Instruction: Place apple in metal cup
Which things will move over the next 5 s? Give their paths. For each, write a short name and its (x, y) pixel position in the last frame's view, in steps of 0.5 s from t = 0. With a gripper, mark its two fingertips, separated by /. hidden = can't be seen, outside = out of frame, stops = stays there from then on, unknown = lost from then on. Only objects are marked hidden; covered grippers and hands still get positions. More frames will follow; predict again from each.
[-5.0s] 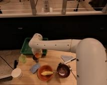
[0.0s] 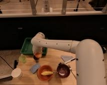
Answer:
red and yellow apple: (38, 55) (38, 55) (38, 55) (38, 55) (38, 55) (38, 56) (37, 56) (37, 56) (37, 56) (37, 55) (36, 56)
robot's right gripper: (37, 55)/(36, 55) (37, 55)/(36, 55) (37, 55)/(36, 56) (37, 55)/(36, 56) (37, 56)/(35, 56) (37, 56)/(35, 56) (37, 56)/(35, 56) (36, 56)/(35, 56) (36, 56)/(35, 56) (39, 55)/(31, 57) (41, 54)/(30, 57)

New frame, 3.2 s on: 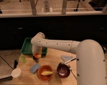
red and yellow apple: (37, 56) (37, 56) (37, 55) (37, 56) (36, 57) stops
robot's right gripper: (36, 56)/(35, 56) (36, 56)/(35, 56) (37, 55)/(34, 56) (41, 54)/(30, 57) stops

